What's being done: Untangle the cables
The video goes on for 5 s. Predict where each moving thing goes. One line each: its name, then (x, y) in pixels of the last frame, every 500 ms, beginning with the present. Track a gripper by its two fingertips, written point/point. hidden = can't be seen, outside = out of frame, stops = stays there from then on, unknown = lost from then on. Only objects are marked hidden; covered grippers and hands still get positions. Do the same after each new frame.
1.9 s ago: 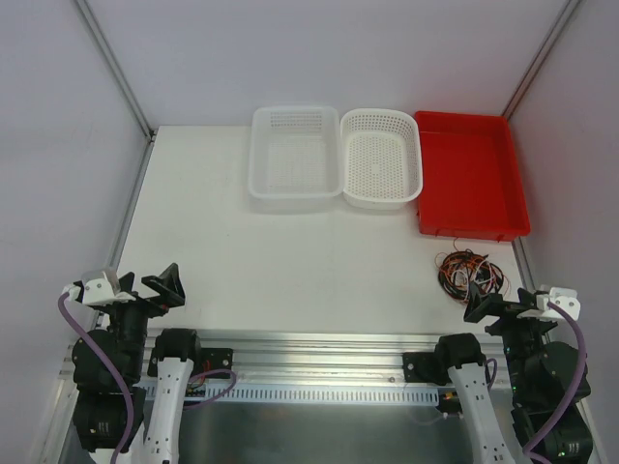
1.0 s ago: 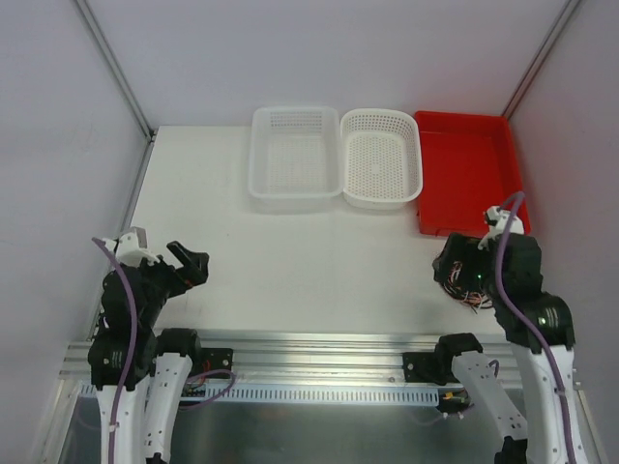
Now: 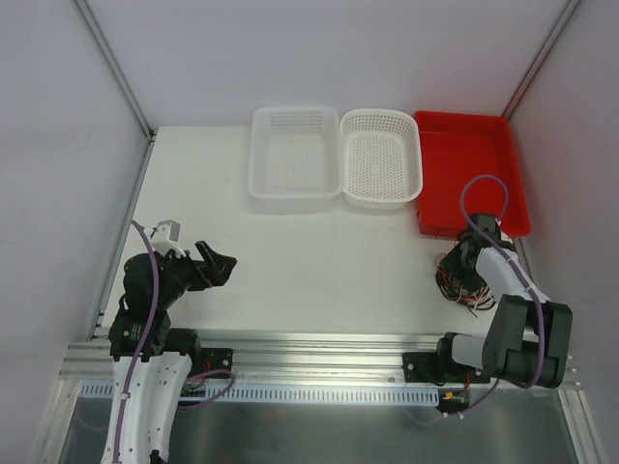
black and orange cable bundle: (465, 280) (416, 279) (341, 283) (309, 284) (309, 284) (309, 283) (307, 280) (303, 275) (285, 268) (264, 269) (266, 269)
thin white cable: (467, 287) (418, 286) (344, 287) (313, 288) (312, 286) (313, 285) (335, 273) (360, 259) (400, 231) (429, 215) (368, 273)
thin white cable: (466, 283) (417, 282) (342, 284) (310, 285) (310, 285) (310, 284) (310, 280) (309, 275) (303, 267) (289, 270) (293, 274)
thin white cable: (466, 283) (417, 282) (342, 284) (310, 285) (310, 285) (310, 284) (309, 280) (306, 275) (295, 268) (280, 270) (284, 272)
robot's left gripper: (206, 261)/(234, 257) (208, 261)/(236, 258) (213, 260)/(240, 259) (230, 271)/(253, 264) (262, 289)/(288, 285) (276, 285)/(300, 279) (285, 280)/(286, 280) (271, 276)/(272, 276) (236, 261)/(237, 260) (212, 256)/(213, 255) (215, 254)/(216, 253)
robot's right gripper: (447, 271)/(463, 285) (407, 273)/(407, 273) (313, 284)/(318, 280) (308, 280)/(329, 265) (326, 284)/(344, 274) (329, 277)/(341, 274) (351, 266)/(351, 266) (407, 234)/(407, 234) (465, 200)/(465, 200) (506, 175)/(506, 175) (418, 246)/(428, 245)

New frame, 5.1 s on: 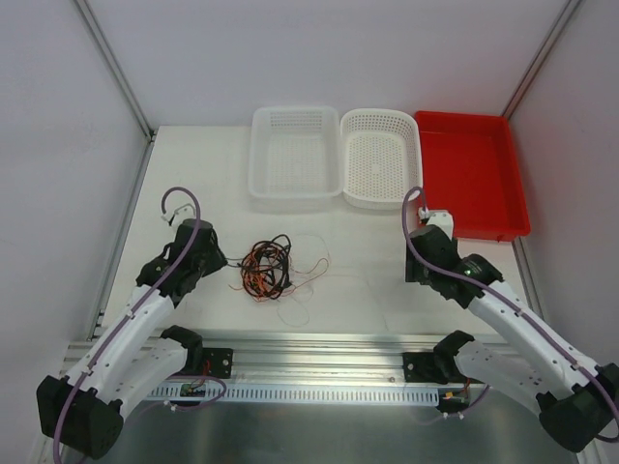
thin white cable: (356, 285) (346, 294) (348, 294) (378, 253) (426, 213) (438, 184) (416, 181) (379, 206) (357, 217) (375, 213) (422, 210)
robot's left gripper: (214, 258)/(222, 255) (232, 269)/(260, 261) (251, 271)/(278, 266) (253, 275)/(276, 269) (252, 273)/(278, 266) (227, 240)/(260, 236) (236, 252)/(266, 256) (296, 257)/(318, 271) (322, 264)/(344, 278) (325, 265)/(325, 266) (268, 248)/(268, 248)
robot's right gripper: (414, 268)/(436, 268) (367, 274)/(390, 266) (344, 280)/(356, 272) (380, 243)/(380, 243) (458, 202)/(458, 202) (470, 169)/(470, 169) (431, 168)/(431, 168) (385, 198)/(385, 198) (371, 199)/(371, 199) (382, 203)/(382, 203) (443, 218)/(443, 218)

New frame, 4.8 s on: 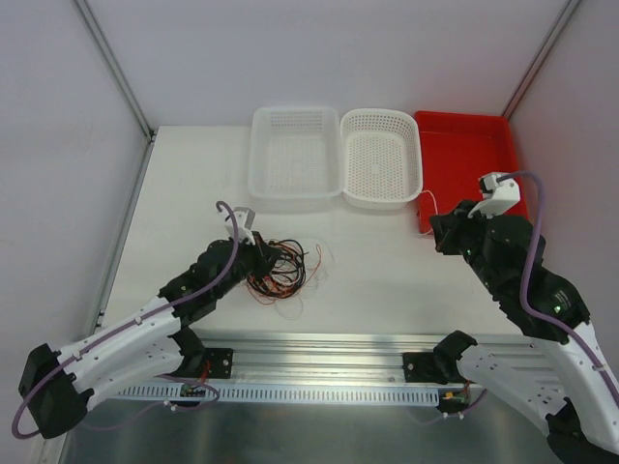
thin white cable: (418, 213) (431, 201) (451, 169) (455, 142) (468, 136) (471, 162) (469, 193) stops
thin white cable: (301, 272) (301, 272) (301, 272) (301, 272) (301, 272) (301, 272) (301, 272) (301, 272) (301, 272) (301, 272) (319, 256)
robot's left gripper: (281, 250)/(282, 250) (271, 250)/(280, 249) (263, 230)/(293, 234) (225, 236)/(261, 244) (212, 241)/(249, 247) (210, 241)/(247, 247) (213, 243)/(249, 250) (222, 248)/(257, 256) (237, 258)/(270, 268) (244, 264)/(276, 273) (245, 270)/(277, 279)
robot's right gripper: (432, 216)/(432, 216) (453, 201)/(453, 201) (476, 130)/(476, 130) (519, 70)/(519, 70) (522, 43)/(523, 43) (512, 103)/(513, 103) (467, 171)/(494, 183) (392, 199)/(418, 204) (339, 244)/(361, 249) (329, 264)/(337, 267) (356, 236)/(356, 236)

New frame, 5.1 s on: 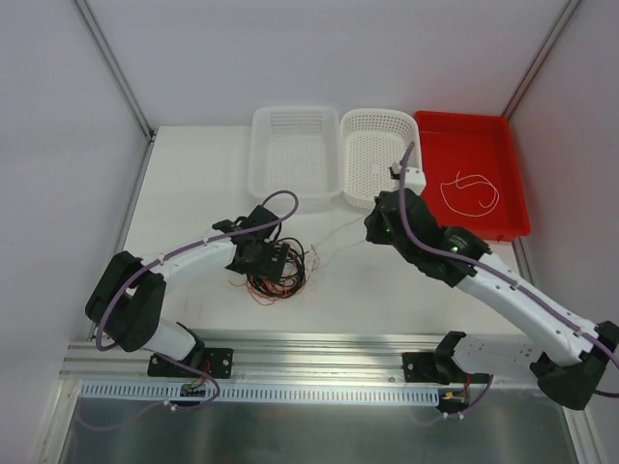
thin white cable: (331, 246) (380, 203) (444, 184) (420, 189) (374, 225) (372, 239) (379, 241) (395, 237) (425, 233) (468, 225) (466, 219)
thin white cable: (302, 265) (323, 258) (363, 253) (366, 240) (359, 263) (358, 270) (356, 272) (342, 266) (309, 254) (266, 256) (272, 259)
robot's left gripper: (245, 271)/(276, 280) (244, 273)/(275, 282) (243, 274)/(275, 283) (244, 258)/(276, 266) (296, 251)/(321, 275) (333, 260)/(358, 281) (356, 276)/(364, 283) (342, 272)/(342, 273) (258, 246)/(259, 246) (198, 258)/(199, 258) (218, 244)/(218, 243)
robot's right gripper: (368, 220)/(368, 220) (429, 162)/(429, 162) (508, 117)/(508, 117) (454, 149)/(454, 149) (399, 191)/(399, 191) (393, 207)/(393, 207) (397, 210)/(397, 210) (423, 215)/(423, 215) (474, 221)/(474, 221) (498, 223)/(498, 223) (493, 216)/(493, 216)

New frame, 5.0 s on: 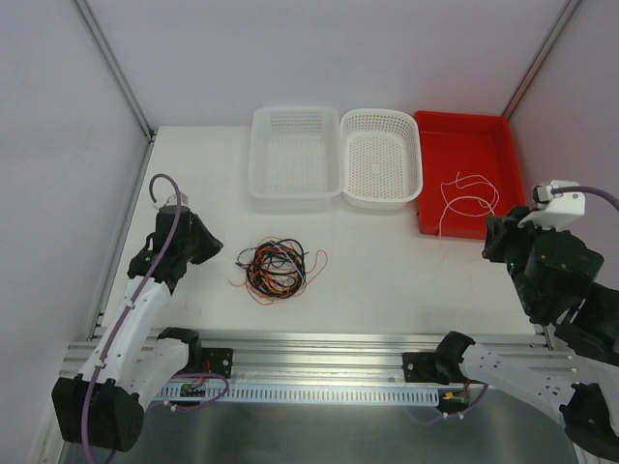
thin white cable: (466, 218) (463, 192) (475, 167) (481, 173) (480, 188) stops
thin white cable: (273, 259) (276, 260) (276, 260) (276, 260) (276, 260) (272, 254) (279, 261) (282, 262) stops
robot's left gripper: (220, 244)/(221, 243) (232, 251)/(233, 251) (228, 254)/(229, 254) (229, 255)/(230, 255) (228, 255)/(230, 255) (238, 237)/(239, 237) (264, 244)/(265, 244) (274, 248)/(274, 248) (275, 252)/(276, 253) (282, 267)/(283, 268) (288, 266)/(289, 266)
robot's right gripper: (491, 214)/(491, 214) (502, 146)/(502, 146) (544, 106)/(544, 106) (502, 139)/(506, 141) (439, 168)/(465, 177) (354, 223)/(374, 221) (311, 236)/(322, 233) (292, 251)/(301, 249) (293, 256)/(293, 256) (298, 250)/(298, 250) (301, 253)/(301, 253)

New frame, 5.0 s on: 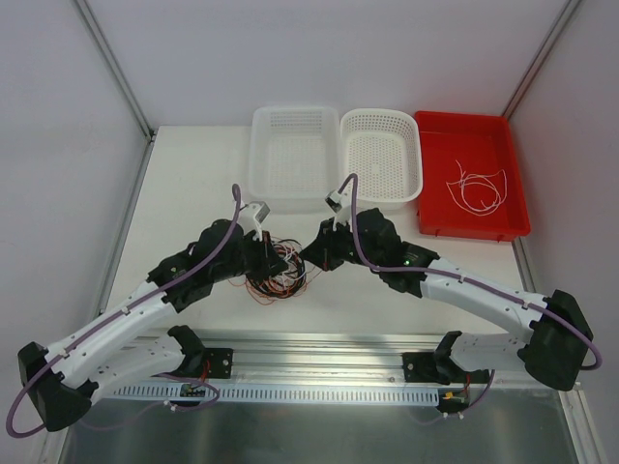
thin white cable: (286, 263) (283, 258) (288, 262) (293, 261) (291, 261) (291, 262) (290, 263) (291, 264) (332, 239) (387, 207) (442, 174)
robot's left gripper: (287, 264)/(288, 264) (278, 238)/(279, 238) (294, 256)/(295, 256) (298, 263)/(310, 265) (280, 261)/(303, 267) (265, 260)/(284, 262) (277, 254)/(286, 255) (288, 255)/(295, 256) (291, 261)/(298, 262) (254, 248)/(265, 249) (220, 241)/(255, 237)
robot's right gripper: (300, 253)/(300, 253) (299, 253)/(299, 253) (297, 250)/(297, 250) (299, 246)/(299, 246) (303, 249)/(303, 249) (303, 250)/(303, 250) (302, 251)/(302, 251) (296, 254)/(296, 254) (309, 246)/(309, 246) (354, 225)/(354, 225) (438, 149)/(438, 149)

